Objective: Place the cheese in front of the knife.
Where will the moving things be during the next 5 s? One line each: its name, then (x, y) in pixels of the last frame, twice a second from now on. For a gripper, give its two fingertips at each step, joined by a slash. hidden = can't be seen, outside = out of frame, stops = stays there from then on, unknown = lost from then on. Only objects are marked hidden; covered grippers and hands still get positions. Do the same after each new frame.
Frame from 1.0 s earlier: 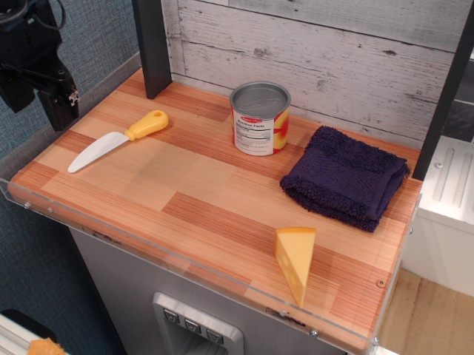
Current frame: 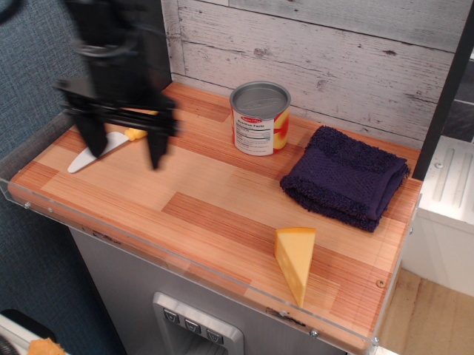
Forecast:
yellow cheese wedge: (295, 260) (295, 260) (295, 260) (295, 260) (295, 260) (294, 257) (287, 248) (223, 201) (155, 164) (124, 167) (100, 176)
black robot gripper: (98, 158)/(156, 169) (198, 193)/(258, 204) (249, 231)/(312, 248) (262, 250)/(324, 266) (263, 264)/(324, 279) (270, 271)/(313, 282) (266, 266)/(304, 274) (205, 220)/(243, 222) (140, 185)/(176, 180) (111, 188)/(145, 182) (87, 198)/(121, 191)

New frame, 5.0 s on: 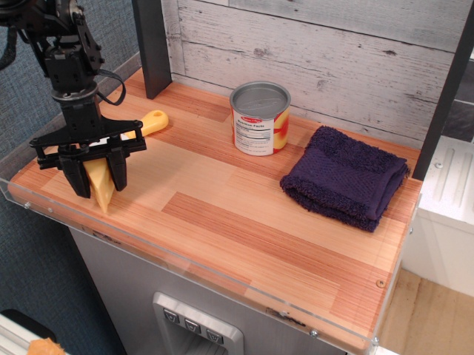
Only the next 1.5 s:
black robot gripper: (87, 198)/(121, 191) (96, 182)/(135, 182) (105, 167)/(150, 174) (114, 151)/(164, 166)

